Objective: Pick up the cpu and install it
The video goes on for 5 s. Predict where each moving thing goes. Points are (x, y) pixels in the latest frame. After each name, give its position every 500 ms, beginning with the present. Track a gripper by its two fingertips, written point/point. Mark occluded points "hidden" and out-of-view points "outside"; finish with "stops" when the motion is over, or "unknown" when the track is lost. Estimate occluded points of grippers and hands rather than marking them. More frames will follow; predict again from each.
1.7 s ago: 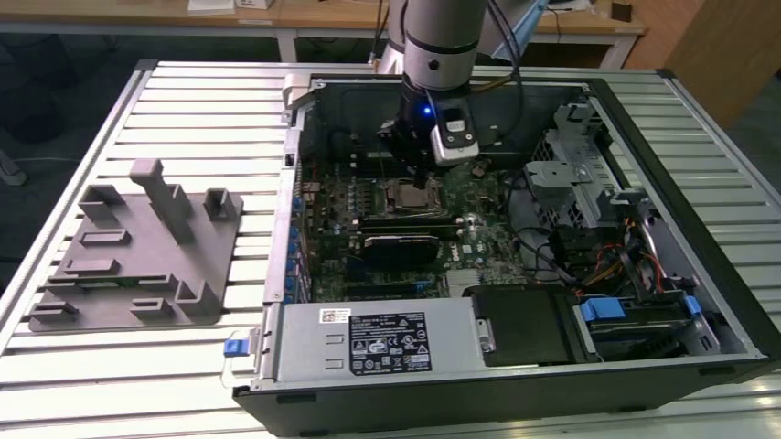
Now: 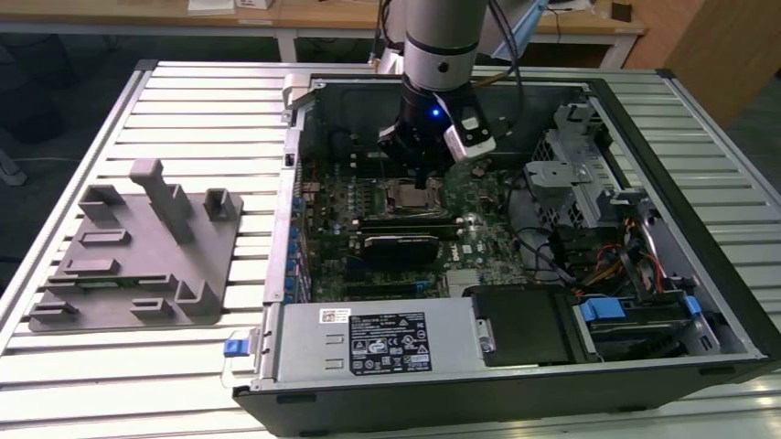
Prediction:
gripper: (418, 185)/(418, 185) (418, 185)/(418, 185) (415, 186)/(415, 186) (410, 186)/(409, 186) (408, 188)/(407, 188) (403, 189)/(403, 189) (399, 191)/(399, 191) (397, 193)/(396, 193) (395, 195)/(394, 195) stops

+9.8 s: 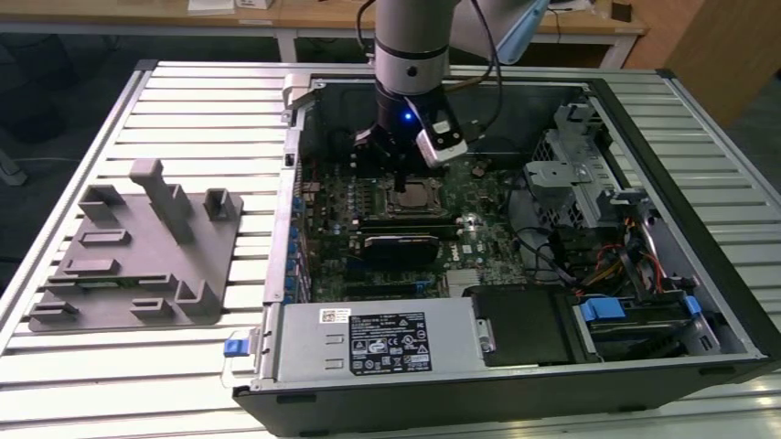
gripper: (399, 188)/(398, 188) (406, 188)/(405, 188) (411, 188)/(411, 188) (415, 188)/(415, 188) (416, 188)/(416, 188) (416, 187)/(416, 187) (416, 186)/(416, 186) stops

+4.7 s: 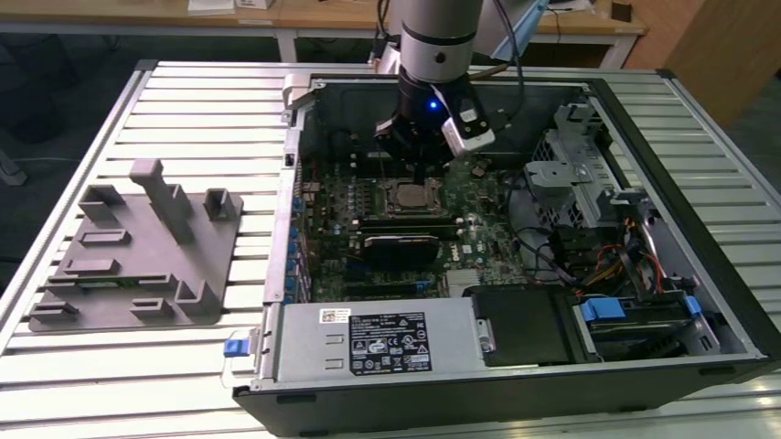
gripper: (417, 181)/(416, 181) (412, 181)/(411, 181) (405, 181)/(404, 181) (399, 181)/(398, 181) (392, 181)/(391, 181) (386, 181)/(385, 181) (379, 181)/(378, 181) (374, 179)/(373, 179) (371, 174)/(371, 174) (370, 170)/(370, 170) (370, 165)/(369, 165)

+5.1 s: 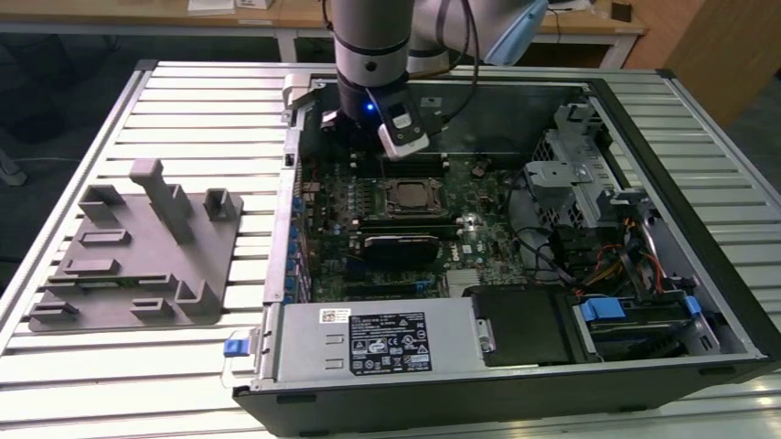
thin metal CPU socket lever: (379, 162) (380, 162) (380, 162) (381, 162) (384, 161) (392, 163) (406, 169) stops
gripper: (370, 164)/(369, 164) (369, 160)/(369, 160) (369, 160)/(369, 160) (370, 160)/(370, 160) (375, 160)/(375, 160) (382, 160)/(382, 160) (387, 160)/(386, 160) (387, 160)/(386, 160) (387, 161)/(387, 161) (393, 162)/(393, 162) (399, 162)/(399, 162)

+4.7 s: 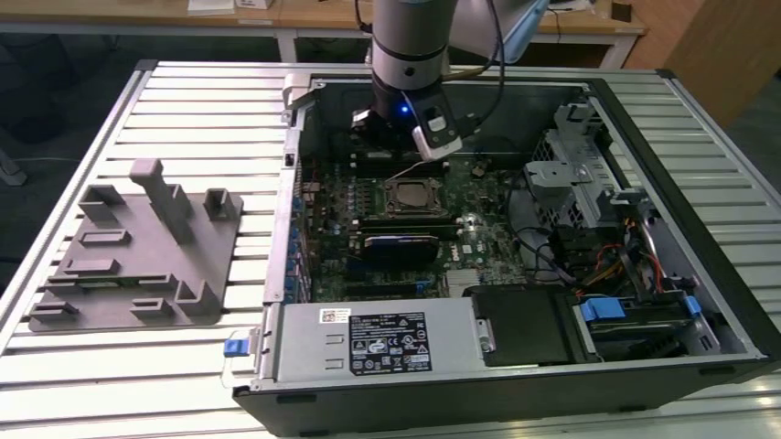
gripper: (396, 162)/(396, 162) (400, 163)/(400, 163) (402, 163)/(401, 163) (404, 165)/(404, 165) (406, 166)/(405, 166) (406, 167)/(405, 167) (406, 167)/(406, 167) stops

